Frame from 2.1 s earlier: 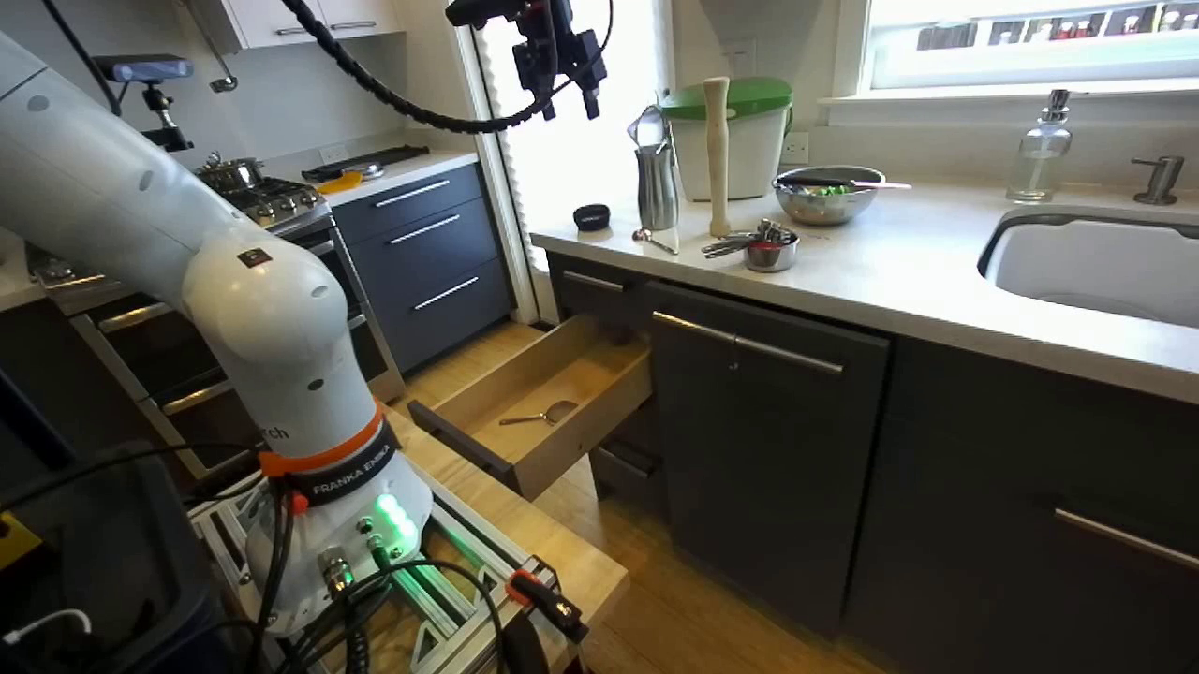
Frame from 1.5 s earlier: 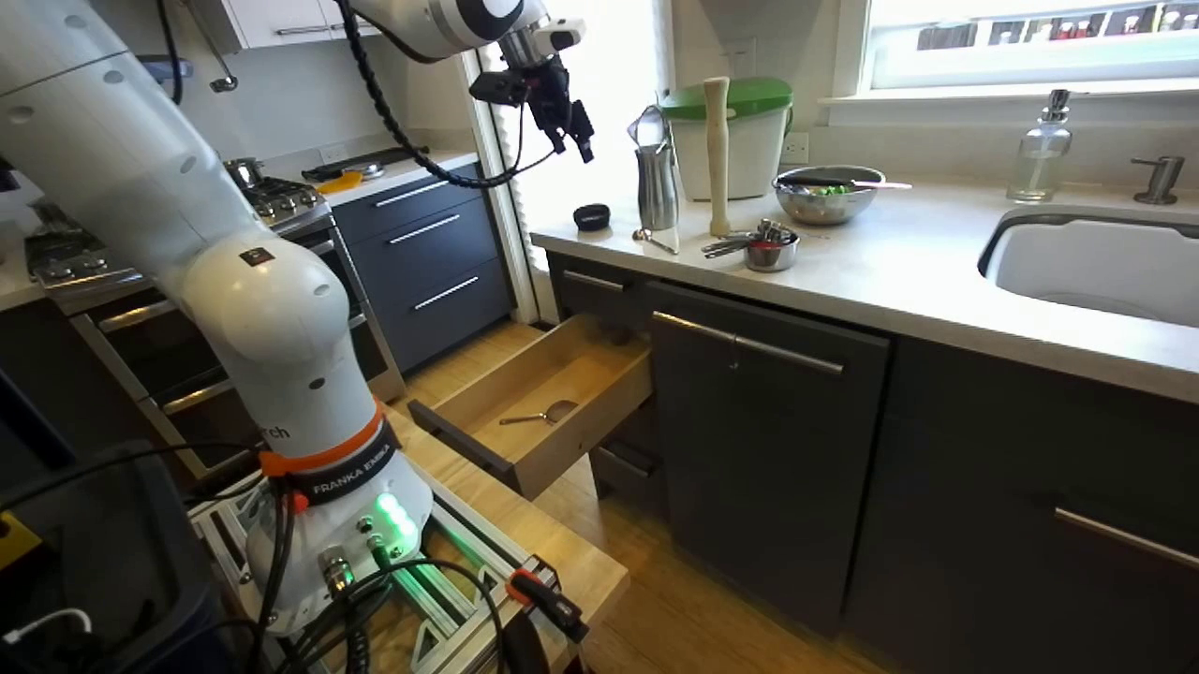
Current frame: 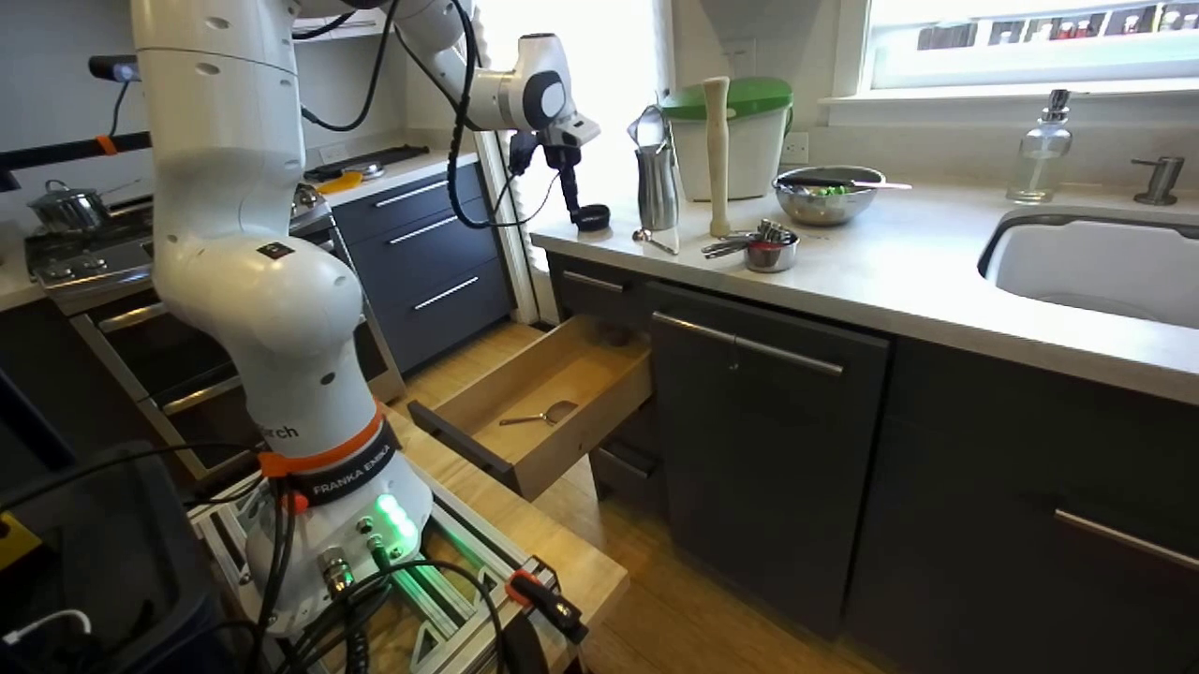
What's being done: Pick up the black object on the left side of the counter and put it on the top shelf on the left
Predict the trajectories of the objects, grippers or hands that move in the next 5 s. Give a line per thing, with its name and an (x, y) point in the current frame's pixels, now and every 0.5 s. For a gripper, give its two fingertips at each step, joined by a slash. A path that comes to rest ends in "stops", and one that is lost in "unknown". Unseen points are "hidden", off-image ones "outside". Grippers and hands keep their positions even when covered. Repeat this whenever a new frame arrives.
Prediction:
small round black object: (592, 217) (591, 216) (591, 215) (590, 210) (578, 151) (568, 83) (570, 51) hidden hidden hidden hidden
gripper: (577, 221)/(574, 201) (584, 220)/(581, 199) (592, 229)/(591, 219) (591, 220)/(591, 218) (582, 166)/(582, 164) (574, 77)/(573, 74) (585, 41)/(584, 37) outside outside outside outside

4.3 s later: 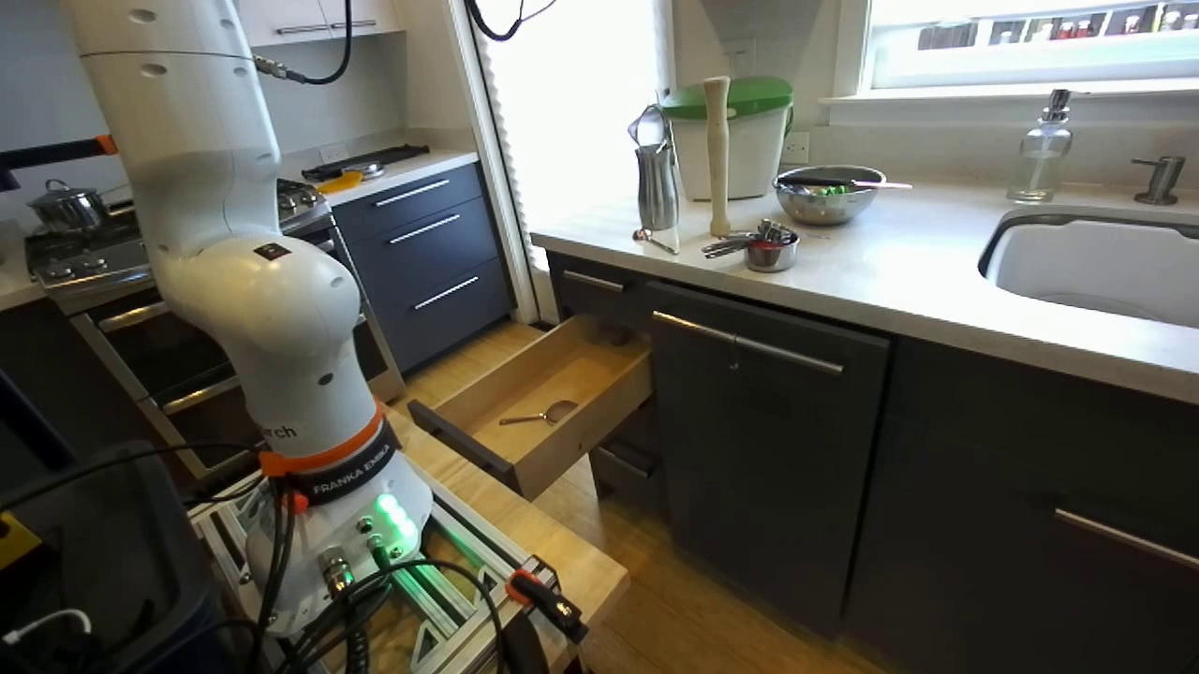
gripper: outside outside outside outside outside outside outside outside outside outside (601, 0)/outside

